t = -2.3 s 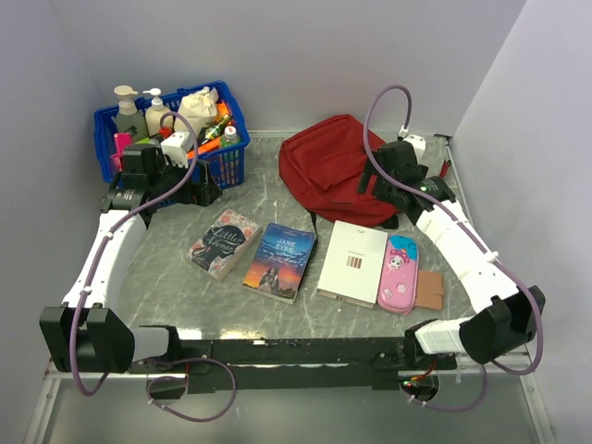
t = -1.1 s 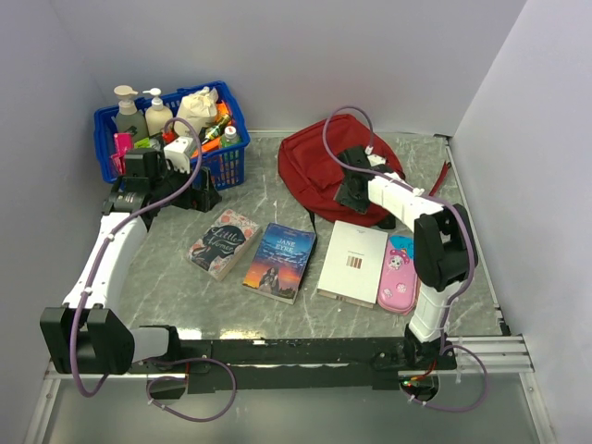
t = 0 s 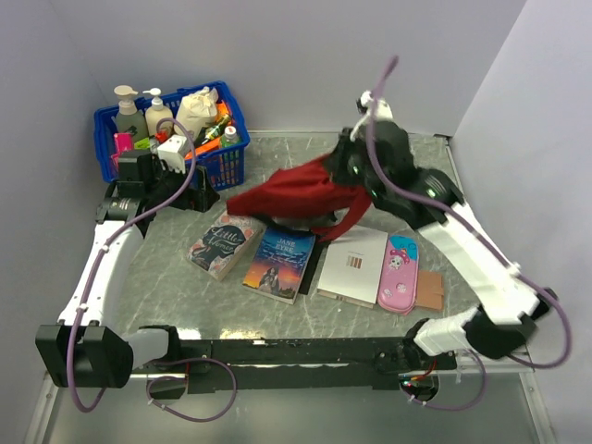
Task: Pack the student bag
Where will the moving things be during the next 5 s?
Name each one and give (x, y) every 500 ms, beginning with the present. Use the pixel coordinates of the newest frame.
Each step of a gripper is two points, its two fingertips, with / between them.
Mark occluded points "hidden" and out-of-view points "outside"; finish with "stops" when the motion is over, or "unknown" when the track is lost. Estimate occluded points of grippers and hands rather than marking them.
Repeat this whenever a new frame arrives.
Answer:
red backpack: (301, 194) (301, 243) (303, 264) (304, 266) (304, 267) (297, 260) (283, 245) (276, 282) (276, 288) stops
robot's left gripper: (191, 190)/(218, 196) (192, 189)/(219, 195) (238, 198)/(260, 213) (261, 198)/(280, 217) (252, 202)/(272, 218) (266, 219)/(266, 219) (233, 188)/(233, 188) (199, 225)/(223, 237) (251, 207)/(267, 231) (272, 225)/(275, 249) (283, 238)/(281, 255)
robot's right gripper: (327, 160)/(327, 160) (317, 240)/(317, 240) (333, 306)/(358, 298) (358, 224)/(390, 230) (343, 232)/(372, 234) (361, 250)/(367, 251) (353, 241)/(353, 241) (331, 269)/(344, 266) (317, 229)/(341, 224) (326, 229)/(346, 226) (330, 232)/(346, 230)

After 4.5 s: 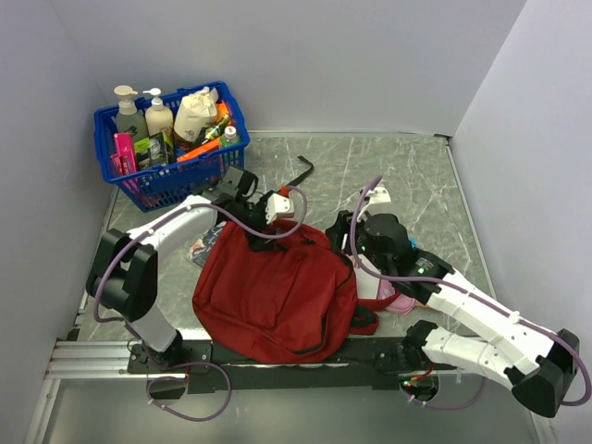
robot's left gripper: (273, 225)/(275, 250) (283, 239)/(281, 254) (281, 252)/(281, 252) (281, 248)/(281, 248) (277, 253)/(277, 253) (277, 253)/(277, 253) (278, 254)/(278, 254) (277, 253)/(277, 253) (276, 253)/(276, 253) (277, 254)/(277, 254) (270, 273)/(270, 273)
robot's right gripper: (327, 230)/(347, 227) (330, 232)/(346, 230) (328, 233)/(343, 231) (306, 242)/(325, 241) (289, 240)/(306, 241) (288, 242)/(300, 243) (294, 241)/(294, 241) (300, 221)/(310, 222) (292, 242)/(307, 242) (297, 244)/(297, 244) (297, 238)/(297, 238)

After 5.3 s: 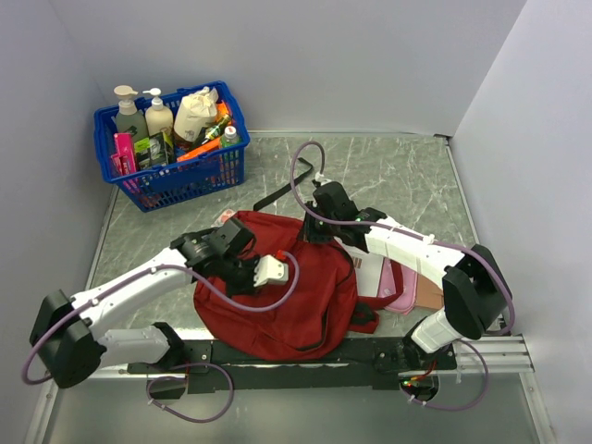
robot's left gripper: (255, 295)/(255, 295) (254, 299)/(254, 299) (258, 295)/(258, 295) (258, 294)/(258, 294) (259, 277)/(261, 284) (271, 252)/(279, 260) (282, 259)/(291, 269) (284, 256)/(295, 271) (283, 257)/(283, 257) (284, 247)/(284, 247) (281, 249)/(281, 249)
robot's right gripper: (300, 236)/(300, 236) (287, 248)/(310, 248) (272, 263)/(292, 262) (292, 272)/(292, 272) (300, 279)/(300, 279) (303, 285)/(303, 285) (303, 284)/(303, 284) (303, 284)/(303, 284) (304, 283)/(304, 283) (308, 282)/(308, 282) (316, 261)/(342, 263)

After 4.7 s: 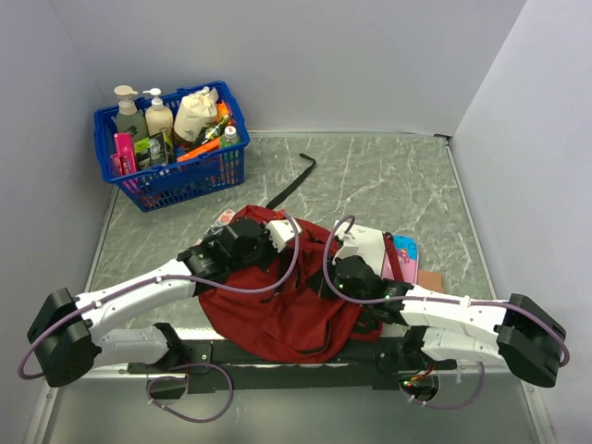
brown leather wallet: (429, 290) (429, 290) (429, 290) (429, 290) (429, 290) (429, 289) (431, 287) (410, 266) (367, 240) (316, 234) (289, 248)
robot's left gripper: (283, 248)/(283, 248) (278, 251)/(278, 251) (277, 251)/(277, 251) (273, 251)/(273, 251) (274, 250)/(274, 250) (275, 248)/(275, 248) (275, 247)/(275, 247) (276, 245)/(276, 245) (277, 244)/(277, 244) (274, 240)/(274, 240) (272, 238)/(272, 238)
robot's right gripper: (307, 280)/(307, 280) (357, 237)/(384, 251) (428, 255)/(449, 281) (438, 275)/(453, 302) (437, 264)/(449, 292) (432, 268)/(445, 295) (439, 272)/(440, 274) (424, 244)/(424, 244) (376, 208)/(376, 208) (310, 202)/(310, 202) (288, 222)/(288, 222)

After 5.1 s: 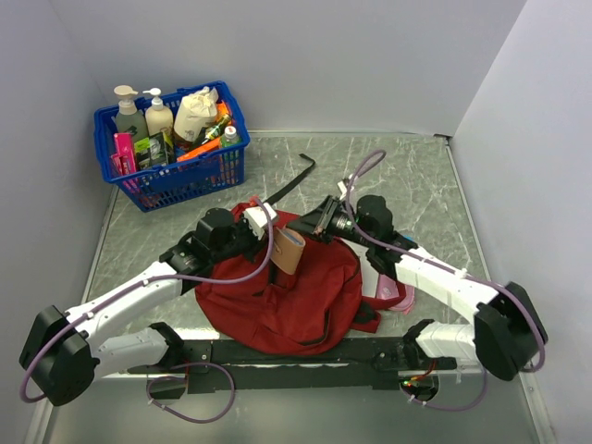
brown leather wallet: (288, 250) (293, 255) (303, 258) (309, 265) (313, 271) (313, 271) (313, 271) (312, 271) (306, 274) stops
robot's left gripper: (272, 238)/(272, 238) (272, 240)/(272, 240) (277, 245)/(277, 245) (277, 248)/(277, 248) (280, 250)/(280, 250) stops
robot's right gripper: (288, 224)/(288, 224) (297, 239)/(297, 239) (310, 233)/(310, 233) (295, 230)/(295, 230) (297, 232)/(310, 242) (313, 235)/(329, 236) (317, 246)/(331, 244) (316, 261)/(334, 257) (308, 270)/(324, 265) (307, 266)/(313, 263) (311, 269)/(328, 264)

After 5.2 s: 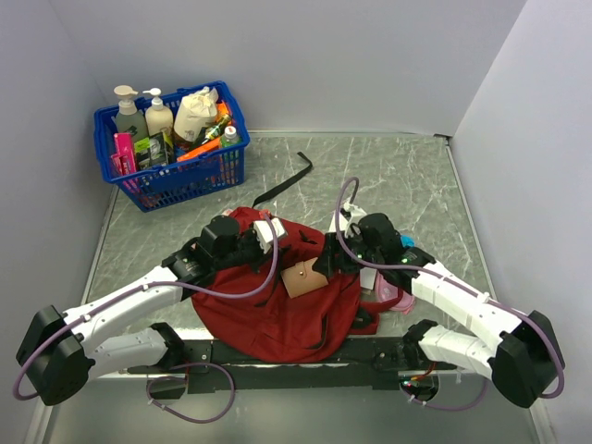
brown leather wallet: (303, 277) (300, 279) (296, 282) (298, 278) (302, 273) (307, 270) (294, 267) (284, 263) (274, 262) (271, 264) (272, 269)
robot's left gripper: (282, 250)/(282, 250) (282, 250)/(282, 250) (281, 252)/(281, 252) (282, 253)/(282, 253) (281, 256)/(281, 256) (280, 258)/(280, 258) (282, 260)/(282, 260) (281, 259)/(281, 259) (285, 245)/(285, 245) (283, 242)/(283, 242) (279, 232)/(286, 256)
robot's right gripper: (313, 267)/(331, 262) (299, 271)/(313, 267) (300, 271)/(300, 271) (312, 267)/(312, 267) (314, 263)/(314, 263) (320, 260)/(320, 260) (304, 256)/(304, 256) (292, 254)/(292, 254) (277, 258)/(277, 258) (268, 254)/(278, 256) (290, 255)/(304, 253)

